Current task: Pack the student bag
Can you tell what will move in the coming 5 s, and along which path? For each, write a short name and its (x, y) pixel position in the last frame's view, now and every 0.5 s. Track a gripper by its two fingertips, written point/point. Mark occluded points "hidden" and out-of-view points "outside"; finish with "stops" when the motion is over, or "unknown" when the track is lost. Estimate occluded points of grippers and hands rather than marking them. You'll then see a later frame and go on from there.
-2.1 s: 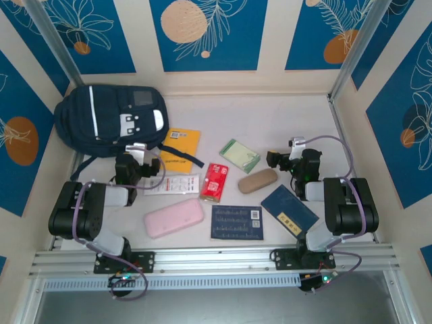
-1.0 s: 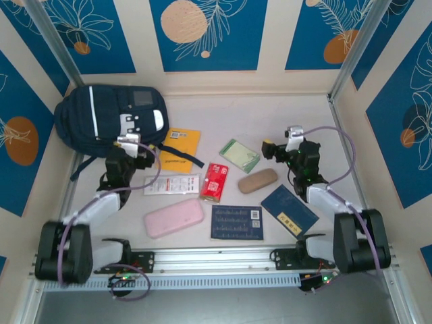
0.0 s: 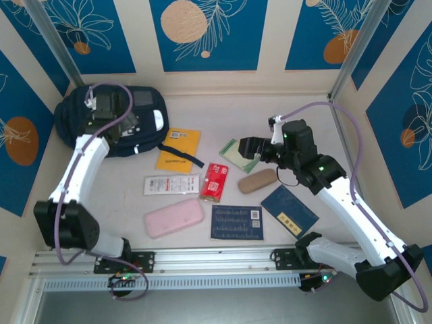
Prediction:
navy blue backpack: (111, 121) (111, 121) (111, 121) (112, 120) (116, 117) (130, 116) (154, 117) (165, 121) (176, 124) (196, 123) (205, 126)
yellow notebook: (178, 150) (178, 150) (178, 150) (178, 150) (179, 150) (180, 150) (180, 150) (180, 150) (181, 151) (188, 156) (189, 157)
robot's left gripper: (104, 131)/(127, 117) (103, 148)/(120, 131) (121, 166)/(131, 146) (133, 151)/(133, 151) (133, 129)/(133, 128) (147, 117)/(147, 117) (172, 125)/(172, 125) (179, 133)/(179, 133) (160, 132)/(170, 120) (137, 148)/(146, 135) (157, 152)/(168, 142)
robot's right gripper: (242, 143)/(264, 144) (240, 156)/(258, 161) (241, 155)/(256, 165) (242, 157)/(253, 165) (242, 156)/(253, 163) (230, 143)/(244, 154) (197, 116)/(211, 132) (194, 126)/(197, 129) (208, 127)/(210, 128) (229, 118)/(230, 119) (254, 144)/(255, 145)

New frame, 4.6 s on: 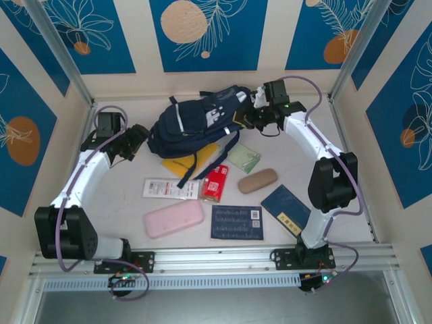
navy blue backpack: (200, 123) (206, 127) (212, 131) (217, 133) (218, 133) (221, 134) (222, 156) (223, 166) stops
robot's left gripper: (138, 149)/(148, 136) (160, 148)/(171, 139) (160, 143)/(172, 137) (163, 148)/(171, 142) (170, 137)/(171, 136) (169, 130)/(170, 129) (163, 161)/(172, 156) (166, 160)/(176, 156) (184, 163)/(193, 160) (188, 162)/(195, 159) (190, 162)/(195, 160)
robot's right gripper: (234, 119)/(235, 120) (255, 146)/(256, 147) (255, 146)/(256, 147) (254, 146)/(255, 147) (253, 142)/(253, 143) (256, 144)/(256, 146) (260, 190)/(262, 193) (266, 185)/(281, 194) (233, 164)/(244, 167) (207, 160)/(212, 161) (199, 167)/(200, 167)

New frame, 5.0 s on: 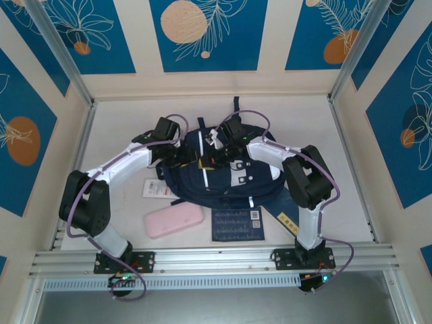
navy blue backpack: (223, 166) (223, 160) (223, 154) (225, 156) (226, 161) (225, 153) (216, 149) (207, 145) stops
robot's left gripper: (190, 162)/(195, 160) (177, 151)/(185, 148) (184, 168)/(192, 169) (154, 145)/(173, 141) (176, 144)/(181, 141) (174, 139)/(174, 138) (178, 155)/(179, 154) stops
robot's right gripper: (199, 167)/(200, 167) (203, 147)/(204, 147) (207, 132)/(207, 132) (214, 136)/(214, 136) (218, 146)/(218, 146) (212, 123)/(212, 122) (191, 112)/(206, 106) (215, 101)/(240, 104) (240, 122)/(263, 119) (270, 165)/(289, 175) (237, 158)/(243, 175)

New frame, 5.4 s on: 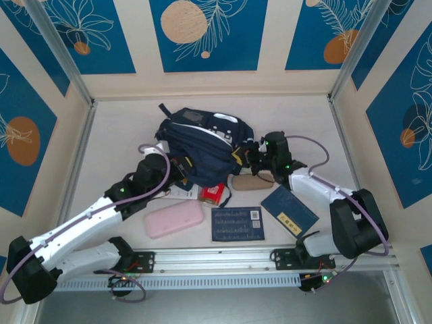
navy blue backpack: (205, 146) (206, 151) (207, 152) (207, 153) (208, 154) (207, 153) (199, 147) (194, 149) (193, 154) (192, 153) (197, 149)
flat white printed package: (171, 188) (171, 188) (171, 188) (171, 188) (171, 188) (171, 188) (171, 188) (172, 195) (173, 199) stops
robot's left gripper: (188, 163)/(189, 162) (181, 156)/(202, 159) (162, 165)/(180, 157) (182, 150)/(200, 147) (209, 154)/(215, 154) (214, 155)/(214, 155) (190, 116)/(190, 116) (201, 122)/(201, 122) (209, 126)/(209, 126) (208, 128)/(213, 129) (178, 156)/(191, 158)
robot's right gripper: (234, 153)/(234, 154) (243, 143)/(243, 143) (244, 144)/(244, 144) (244, 146)/(244, 146) (245, 144)/(245, 144) (243, 138)/(249, 144) (254, 134)/(266, 143) (239, 138)/(251, 151) (233, 144)/(239, 153) (231, 162)/(231, 162) (240, 155)/(240, 156)

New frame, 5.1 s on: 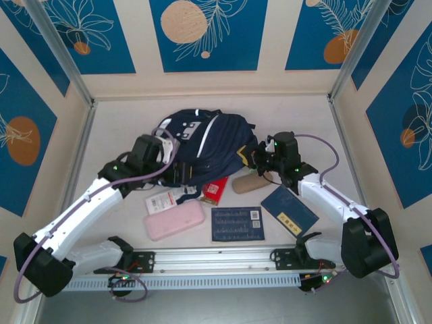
robot's left gripper: (177, 169)/(189, 171) (179, 184)/(188, 184) (184, 187)/(192, 187) (188, 186)/(193, 186) (187, 184)/(188, 184) (187, 187)/(187, 187) (199, 188)/(199, 188) (214, 191)/(216, 192) (221, 195)/(225, 195) (219, 191)/(230, 194) (202, 181)/(213, 183)
robot's right gripper: (239, 152)/(240, 153) (239, 142)/(239, 143) (238, 141)/(238, 142) (237, 140)/(238, 141) (237, 142)/(237, 143) (233, 154)/(233, 155) (231, 160)/(232, 161) (233, 164)/(233, 165) (233, 168)/(234, 168) (238, 169)/(248, 177) (227, 192)/(235, 191)

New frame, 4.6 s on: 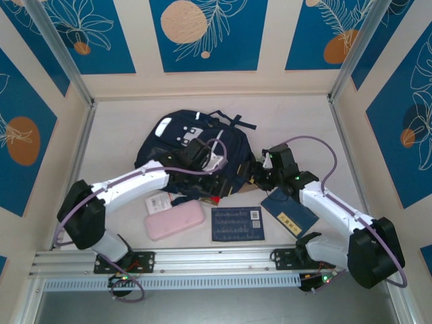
robot's left gripper: (218, 190)/(229, 193) (198, 180)/(210, 181) (186, 182)/(198, 182) (179, 185)/(190, 183) (170, 191)/(184, 186) (162, 192)/(177, 186) (162, 186)/(174, 181) (155, 170)/(170, 164) (160, 168)/(175, 159) (172, 176)/(183, 164) (177, 172)/(183, 165)
robot's right gripper: (239, 172)/(249, 178) (223, 194)/(232, 192) (218, 196)/(223, 190) (218, 194)/(220, 192) (219, 195)/(219, 195) (219, 196)/(219, 195) (222, 195)/(222, 194) (220, 190)/(220, 189) (204, 189)/(204, 188) (200, 186)/(201, 186) (200, 185)/(200, 185)

